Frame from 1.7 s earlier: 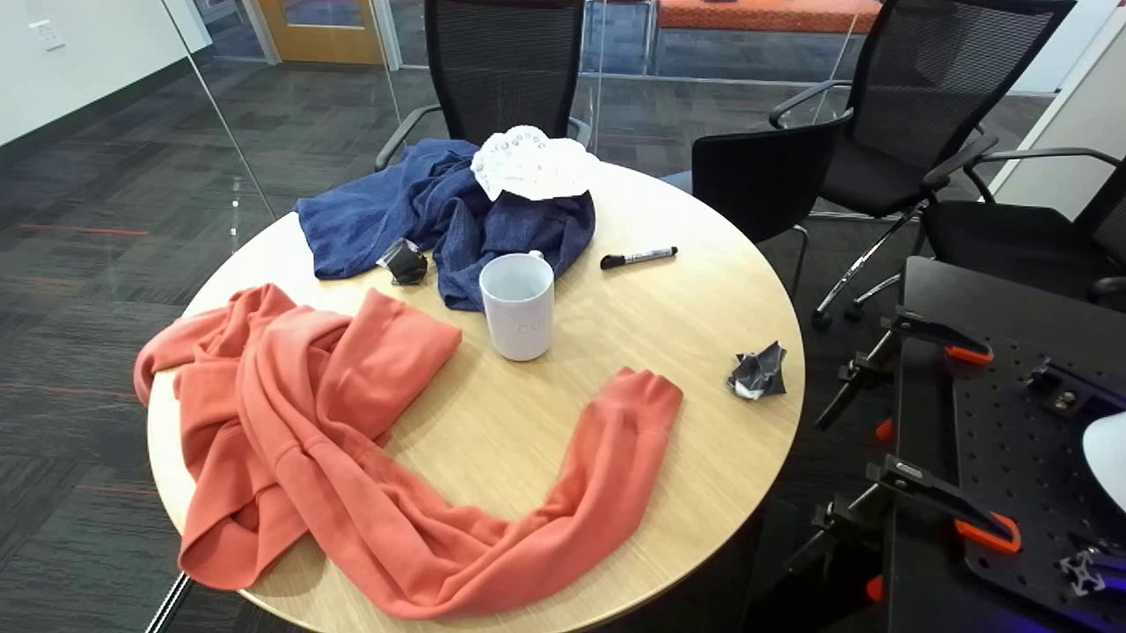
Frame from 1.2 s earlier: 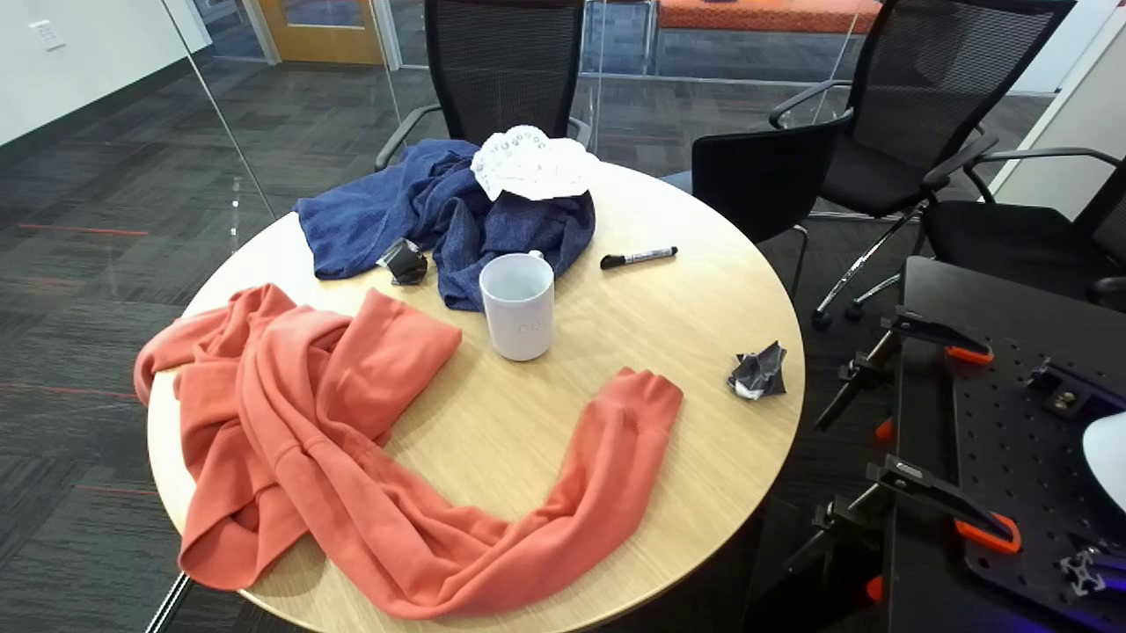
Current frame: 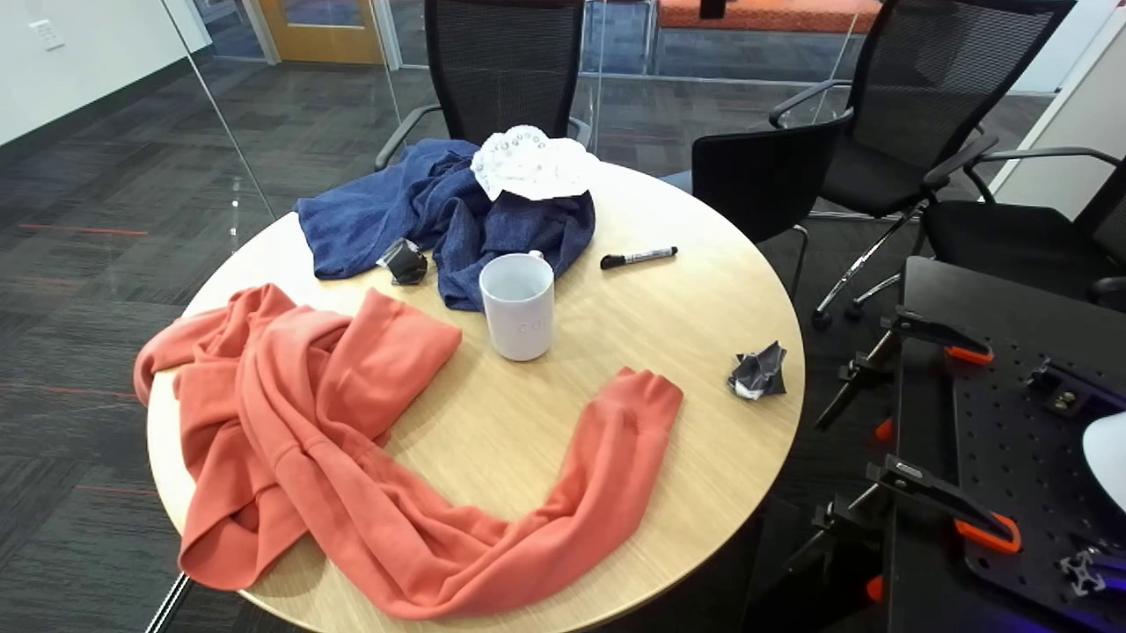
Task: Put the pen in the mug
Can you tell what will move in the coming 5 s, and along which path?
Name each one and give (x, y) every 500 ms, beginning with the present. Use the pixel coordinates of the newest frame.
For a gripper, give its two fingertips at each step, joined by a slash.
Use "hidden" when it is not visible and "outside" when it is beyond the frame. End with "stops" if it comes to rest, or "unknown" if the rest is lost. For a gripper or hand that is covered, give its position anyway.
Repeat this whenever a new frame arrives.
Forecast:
gripper: outside/(709, 15) outside/(692, 34) (649, 56)/(645, 91) (635, 119)/(639, 156) (630, 166)/(636, 202) (632, 187)/(636, 221) (631, 194)/(635, 228) (629, 211)/(634, 244) (624, 224)/(629, 257) (621, 237)/(627, 266) (622, 251)/(624, 262)

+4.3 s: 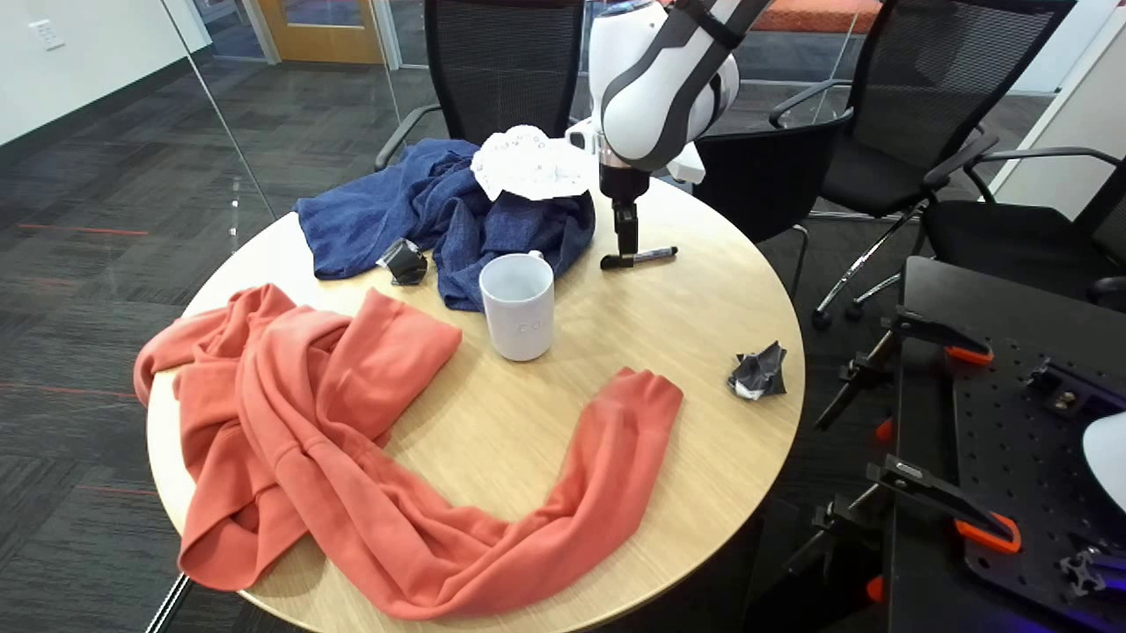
black and grey marker pen: (639, 257) (633, 243) (627, 229) (617, 206) (592, 174) (567, 164) (558, 162) (560, 157) (561, 156) (549, 170) (524, 193)
gripper: (622, 231)/(627, 264) (622, 248)/(625, 265) (618, 245)/(619, 251) (600, 202)/(601, 209) (575, 167)/(577, 174) (543, 161)/(548, 167) (542, 159)/(549, 164) (544, 151)/(554, 154) (545, 150)/(557, 153) (537, 159)/(551, 161) (503, 190)/(518, 193)

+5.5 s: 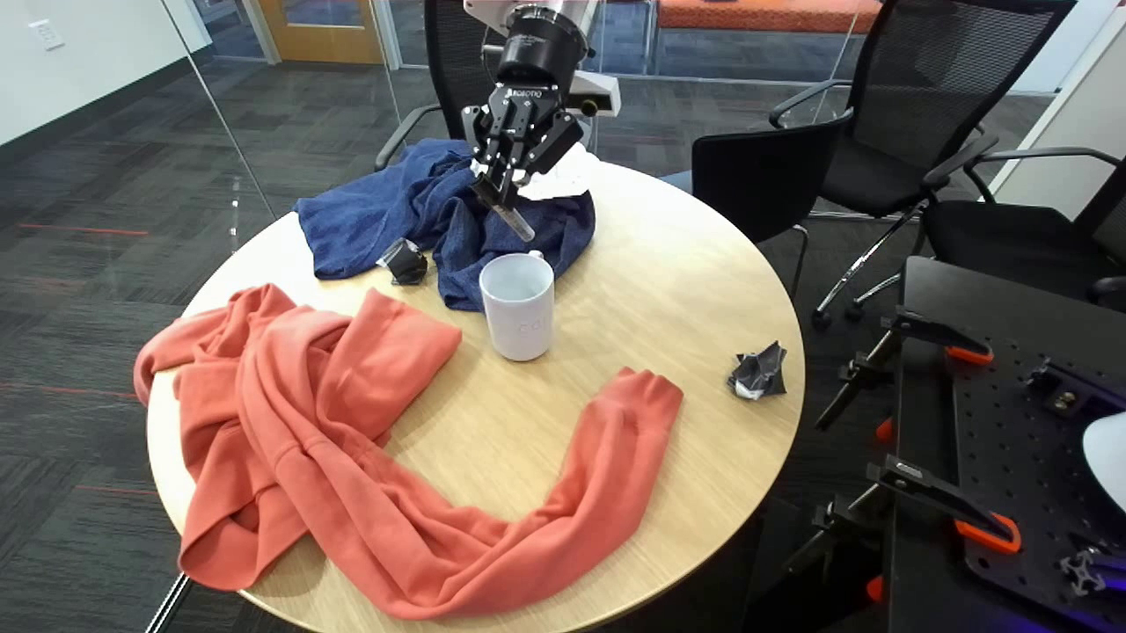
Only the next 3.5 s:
black and grey marker pen: (503, 211) (505, 220) (509, 235) (516, 252) (520, 281) (520, 307) stops
gripper: (488, 208)/(503, 210) (488, 213)/(503, 215) (492, 231)/(507, 232) (502, 249)/(516, 250) (508, 262)/(522, 262) (493, 255)/(544, 257) (479, 210)/(550, 214) (482, 164)/(563, 172)

